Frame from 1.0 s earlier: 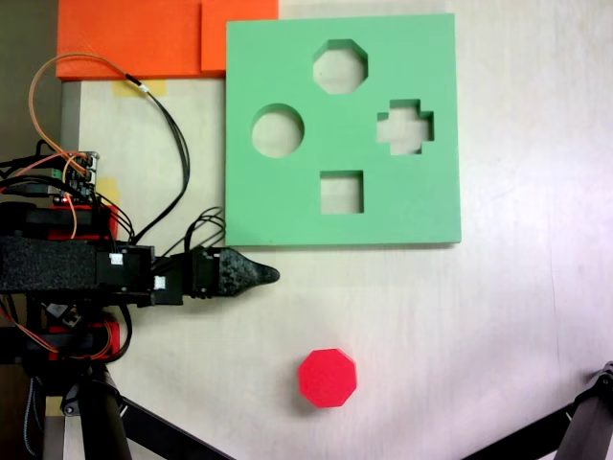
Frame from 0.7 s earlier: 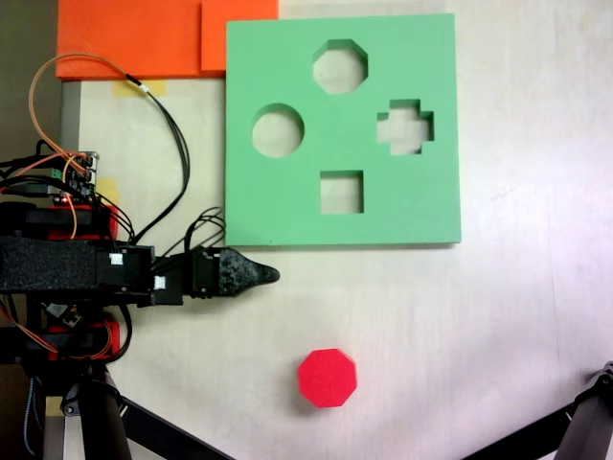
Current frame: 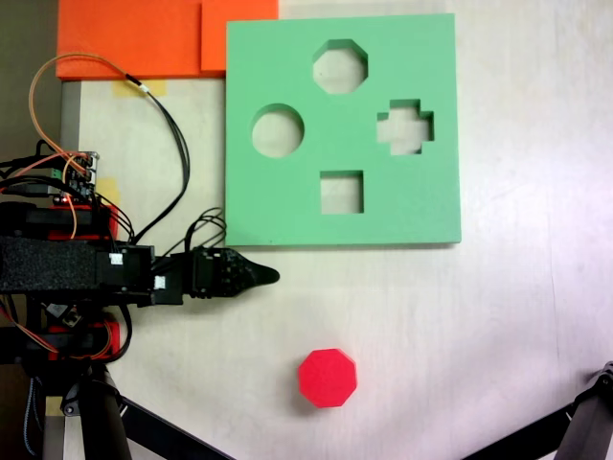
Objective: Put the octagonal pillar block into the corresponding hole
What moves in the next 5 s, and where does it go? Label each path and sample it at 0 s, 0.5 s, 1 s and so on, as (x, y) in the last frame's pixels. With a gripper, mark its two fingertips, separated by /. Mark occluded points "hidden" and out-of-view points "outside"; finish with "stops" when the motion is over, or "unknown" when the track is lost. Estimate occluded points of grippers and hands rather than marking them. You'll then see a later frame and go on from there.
red octagonal block: (328, 377) (328, 377) (328, 377) (328, 377) (328, 377) (328, 377) (328, 377) (327, 372) (322, 367) (316, 290) (310, 213)
gripper: (277, 272)/(239, 274) (284, 339)/(258, 310) (310, 377)/(249, 308) (344, 415)/(279, 330) (358, 417)/(296, 336) (351, 408)/(297, 338) (354, 402)/(298, 335) (351, 388)/(307, 337) (332, 387)/(292, 334) (329, 371)/(287, 319) (352, 236)/(293, 202)

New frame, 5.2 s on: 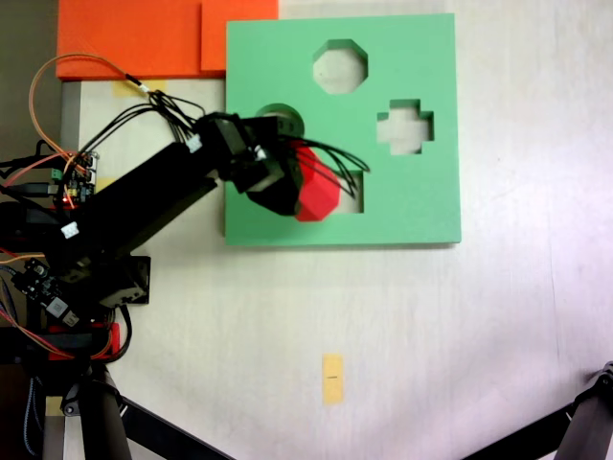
red octagonal block: (307, 182) (317, 141) (327, 99) (337, 57) stops
gripper: (335, 175)/(272, 154) (358, 90)/(295, 78) (371, 69)/(310, 56) (378, 62)/(317, 50) (380, 60)/(320, 49) (393, 67)/(335, 54) (401, 52)/(301, 41) (401, 221)/(322, 207) (349, 331)/(281, 300) (283, 277)/(237, 275) (277, 268)/(241, 269)

